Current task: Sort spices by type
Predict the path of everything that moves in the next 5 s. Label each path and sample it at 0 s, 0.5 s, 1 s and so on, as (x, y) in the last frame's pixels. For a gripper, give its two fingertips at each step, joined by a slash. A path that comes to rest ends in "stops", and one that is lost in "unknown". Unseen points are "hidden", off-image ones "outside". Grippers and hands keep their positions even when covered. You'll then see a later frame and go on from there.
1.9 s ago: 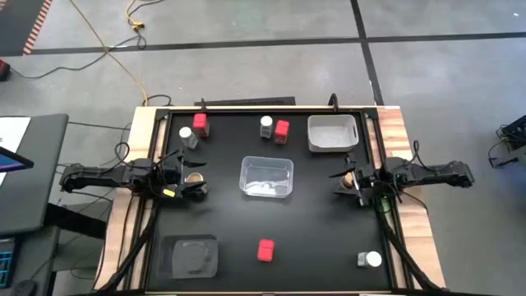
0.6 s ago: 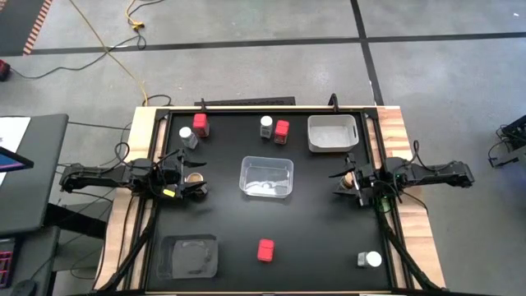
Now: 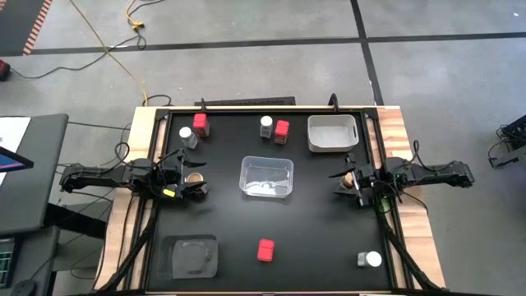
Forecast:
robot's right gripper: (333, 192)/(329, 176) (333, 192)/(329, 175) (332, 189)/(329, 172) (340, 172)/(339, 155) (339, 149)/(344, 136) (342, 153)/(353, 143) (343, 152)/(355, 145) (345, 154)/(363, 144) (341, 167)/(358, 156) (341, 183)/(357, 173) (343, 187)/(357, 178)

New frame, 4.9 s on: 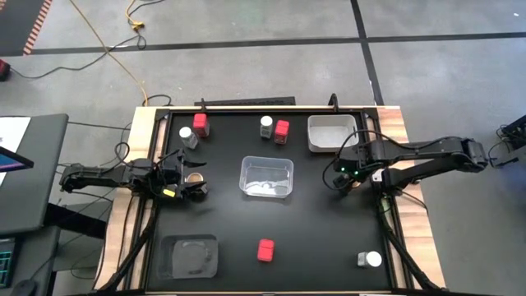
spice jar with wooden lid: (349, 182) (348, 183) (333, 160) (326, 124) (336, 124) (339, 125) stops
robot's right gripper: (342, 186)/(358, 177) (345, 188)/(356, 179) (328, 173)/(339, 165) (326, 128)/(336, 116) (335, 128)/(343, 118) (337, 129)/(344, 118) (338, 133)/(343, 121) (338, 132)/(343, 119) (340, 131)/(345, 117) (340, 127)/(347, 113) (337, 126)/(350, 115)

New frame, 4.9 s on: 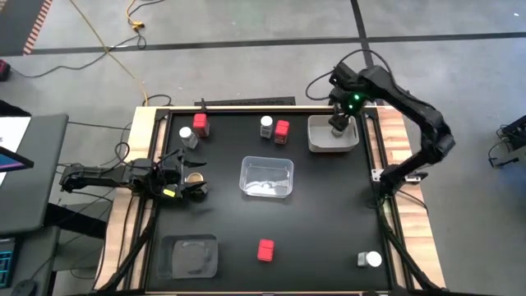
robot's left gripper: (207, 166)/(207, 184) (207, 166)/(207, 184) (207, 166)/(206, 183) (207, 166)/(204, 178) (190, 145)/(190, 158) (190, 150)/(197, 165) (177, 163)/(186, 177) (173, 170)/(184, 183) (180, 154)/(195, 159) (183, 128)/(199, 134) (182, 129)/(198, 134)
robot's right gripper: (338, 125)/(349, 114) (339, 155)/(355, 150) (344, 196)/(362, 191) (349, 202)/(366, 197) (344, 195)/(362, 190) (340, 191)/(357, 187) (336, 187)/(352, 183) (334, 180)/(350, 174) (328, 177)/(343, 169) (326, 174)/(339, 164) (324, 174)/(336, 163)

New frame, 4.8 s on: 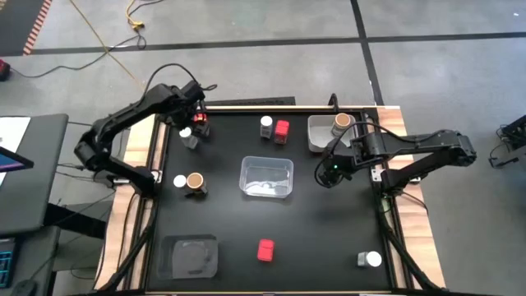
spice jar with white lid: (188, 138) (188, 138) (188, 138) (188, 138) (188, 138) (186, 136) (212, 132) (246, 141) (261, 160) (260, 166) (256, 168)
robot's left gripper: (183, 128)/(198, 134) (182, 128)/(198, 134) (177, 124)/(196, 131) (179, 129)/(196, 138) (179, 132)/(193, 139) (182, 135)/(190, 139) (190, 126)/(196, 133) (244, 132)/(246, 143) (253, 161)/(252, 171) (252, 163)/(251, 173) (252, 166)/(251, 177)

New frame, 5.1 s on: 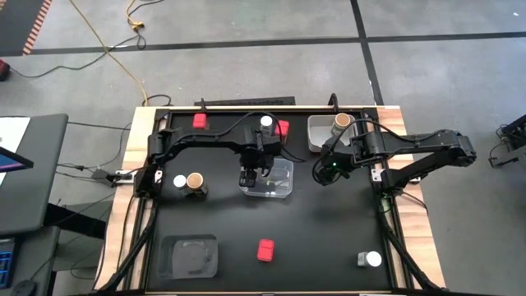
robot's left gripper: (252, 166)/(251, 177) (251, 162)/(251, 173) (252, 163)/(251, 174) (254, 163)/(253, 175) (253, 158)/(251, 172) (240, 139)/(241, 155) (208, 117)/(214, 129) (206, 124)/(215, 132) (209, 131)/(216, 141) stops
robot's right gripper: (320, 172)/(333, 164) (320, 172)/(333, 164) (320, 173)/(333, 163) (320, 172)/(333, 163) (320, 172)/(333, 163) (320, 172)/(333, 164) (318, 172)/(332, 164) (309, 159)/(323, 153) (284, 135)/(297, 125) (279, 128)/(294, 125) (276, 124)/(292, 125)

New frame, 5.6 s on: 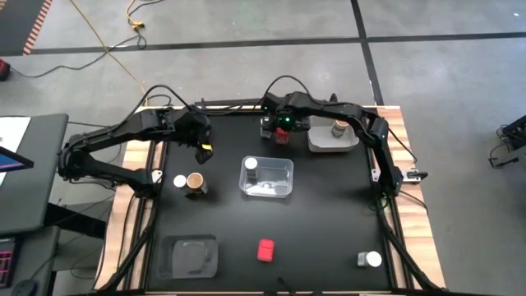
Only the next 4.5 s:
spice container with red lid: (282, 132) (285, 132) (292, 138) (298, 159) hidden hidden hidden (312, 202) stops
robot's left gripper: (207, 134)/(213, 145) (207, 134)/(213, 145) (206, 134)/(213, 145) (207, 134)/(214, 145) (216, 159)/(219, 172) (218, 170)/(220, 184) stops
robot's right gripper: (276, 129)/(291, 130) (280, 130)/(292, 129) (286, 133)/(297, 129) (296, 156)/(305, 146) (293, 191)/(296, 178) (304, 189)/(309, 182) (315, 203)/(320, 197) (312, 209)/(317, 203) (312, 214)/(316, 209) (322, 203)/(326, 199)

